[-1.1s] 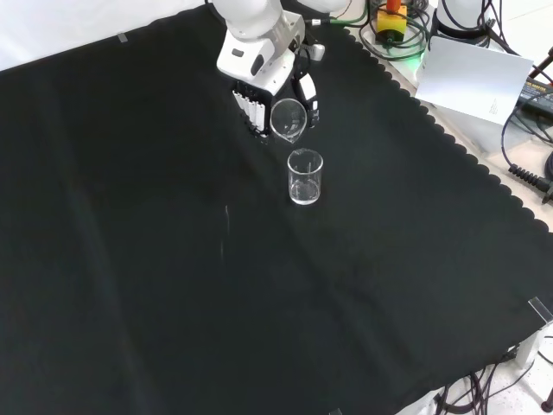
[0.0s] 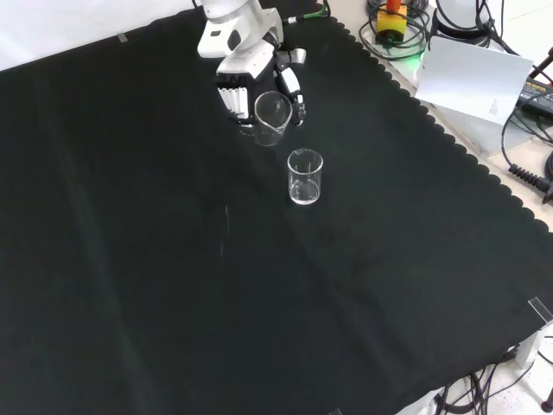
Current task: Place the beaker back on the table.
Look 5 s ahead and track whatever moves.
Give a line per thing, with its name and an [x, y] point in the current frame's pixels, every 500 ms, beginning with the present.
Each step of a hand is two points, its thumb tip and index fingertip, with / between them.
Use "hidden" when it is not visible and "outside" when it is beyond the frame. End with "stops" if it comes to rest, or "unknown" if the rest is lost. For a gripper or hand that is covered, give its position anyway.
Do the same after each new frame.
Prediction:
clear glass beaker: [271, 118] [254, 124] [241, 131] [229, 141] [223, 148] [221, 152] [219, 157] [215, 157] [214, 158] [214, 158] [212, 154]
robot hand: [298, 123]/[250, 124] [281, 129]/[232, 131] [267, 135]/[218, 138] [255, 145]/[205, 147] [249, 152]/[199, 154] [246, 157]/[198, 158] [243, 161]/[195, 162] [239, 162]/[191, 163] [239, 162]/[190, 163] [238, 163]/[191, 163] [235, 159]/[191, 159]

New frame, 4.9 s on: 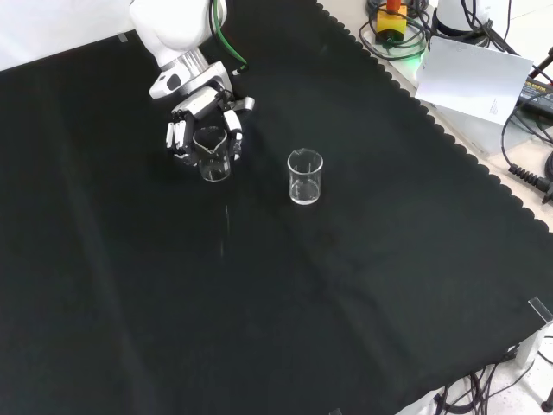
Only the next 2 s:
robot hand: [235, 159]/[191, 159] [235, 161]/[192, 161] [241, 157]/[190, 158] [244, 135]/[187, 135] [247, 116]/[188, 112]

